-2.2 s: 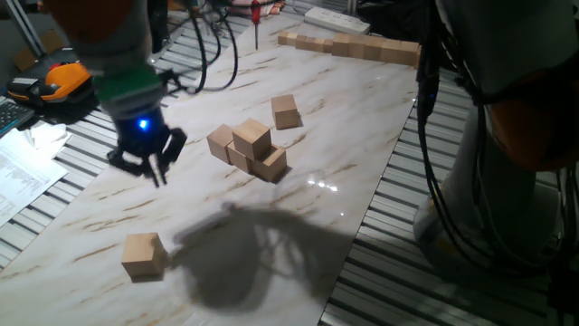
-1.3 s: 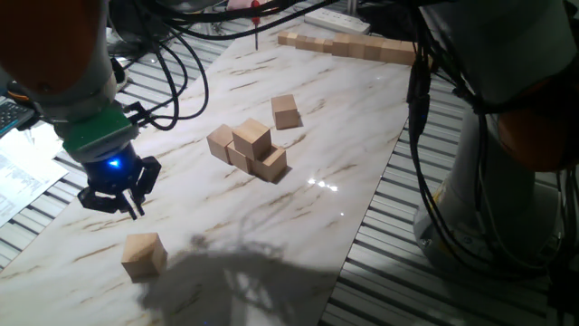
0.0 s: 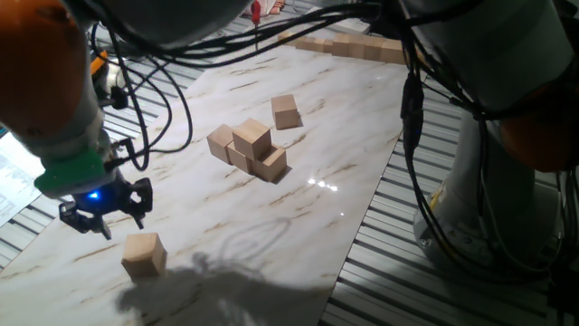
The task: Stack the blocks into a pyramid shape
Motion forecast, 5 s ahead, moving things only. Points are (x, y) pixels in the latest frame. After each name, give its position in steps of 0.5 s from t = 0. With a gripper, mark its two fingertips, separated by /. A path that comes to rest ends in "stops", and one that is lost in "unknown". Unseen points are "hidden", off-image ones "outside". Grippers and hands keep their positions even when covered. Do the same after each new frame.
wooden cube: (144, 254) (144, 254) (144, 254) (144, 254) (144, 254) (144, 254) (143, 252) (141, 241) (138, 229) (135, 207) (139, 207)
gripper: (109, 231)/(137, 222) (114, 236)/(142, 230) (110, 243)/(149, 239) (115, 244)/(153, 241) (116, 247)/(155, 244) (112, 248)/(160, 244) (121, 252)/(158, 248) (127, 242)/(158, 236) (121, 228)/(152, 218) (115, 208)/(146, 195) (120, 209)/(148, 192)

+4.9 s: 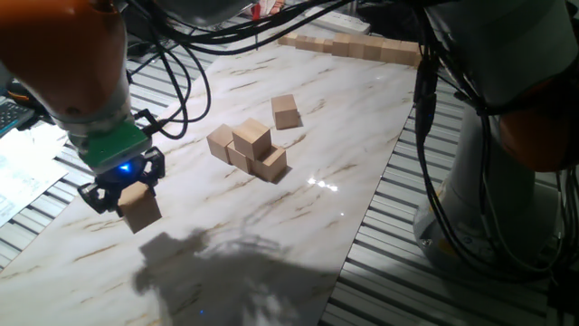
wooden cube: (139, 207) (139, 207) (141, 196) (151, 177) (170, 161) (185, 148) (192, 138) (194, 132) (202, 129) (211, 126) (220, 124)
gripper: (120, 209)/(148, 192) (121, 209)/(149, 192) (123, 198)/(149, 181) (135, 176)/(158, 158) (160, 163)/(179, 146) (179, 150)/(196, 135) (180, 144)/(200, 130) (180, 137)/(201, 123) (193, 118)/(211, 105) (205, 122)/(222, 109) (211, 125)/(227, 112)

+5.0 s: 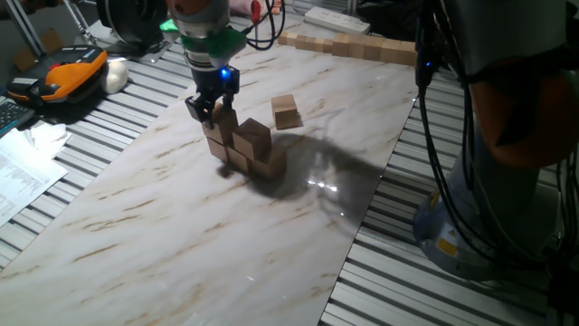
gripper: (210, 125)/(226, 112) (214, 128)/(230, 115) (216, 130)/(233, 116) (219, 131)/(235, 117) (220, 132)/(236, 118) (219, 132)/(236, 118) (219, 132)/(236, 119) (217, 133)/(235, 120) (210, 124)/(233, 108) (210, 106)/(230, 94) (221, 95)/(242, 85)

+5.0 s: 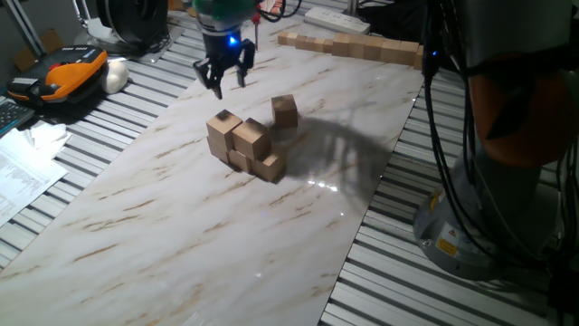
wooden cube: (285, 111) (285, 111) (285, 111) (285, 111) (285, 111) (285, 111) (285, 111) (284, 111) (282, 111) (281, 107) (275, 98)
gripper: (221, 95)/(240, 86) (227, 93)/(246, 85) (227, 91)/(247, 86) (239, 87)/(267, 81) (258, 87)/(292, 81) (262, 92)/(296, 89) (260, 99)/(294, 96) (262, 105)/(294, 102) (268, 110)/(290, 107) (270, 105)/(289, 101) (260, 93)/(279, 87)

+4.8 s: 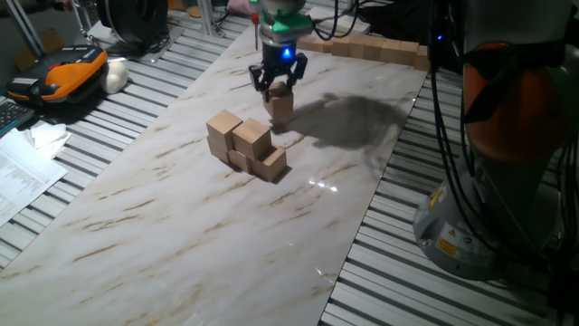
wooden cube: (279, 102) (270, 92) (261, 82) (252, 72) (239, 72) (226, 83) (222, 102) (226, 111) (233, 114) stops
gripper: (265, 97)/(285, 92) (248, 87)/(267, 80) (242, 73)/(260, 63) (242, 72)/(258, 63) (228, 73)/(244, 63) (212, 81)/(230, 71) (206, 106)/(225, 95) (218, 111)/(235, 99) (222, 114)/(239, 101) (223, 116)/(240, 103) (224, 118)/(241, 104)

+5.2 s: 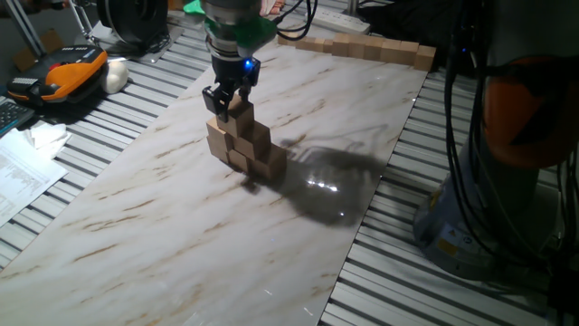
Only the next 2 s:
gripper: (224, 118)/(242, 105) (222, 119)/(244, 102) (221, 111)/(243, 95) (209, 93)/(232, 78) (201, 78)/(212, 72)

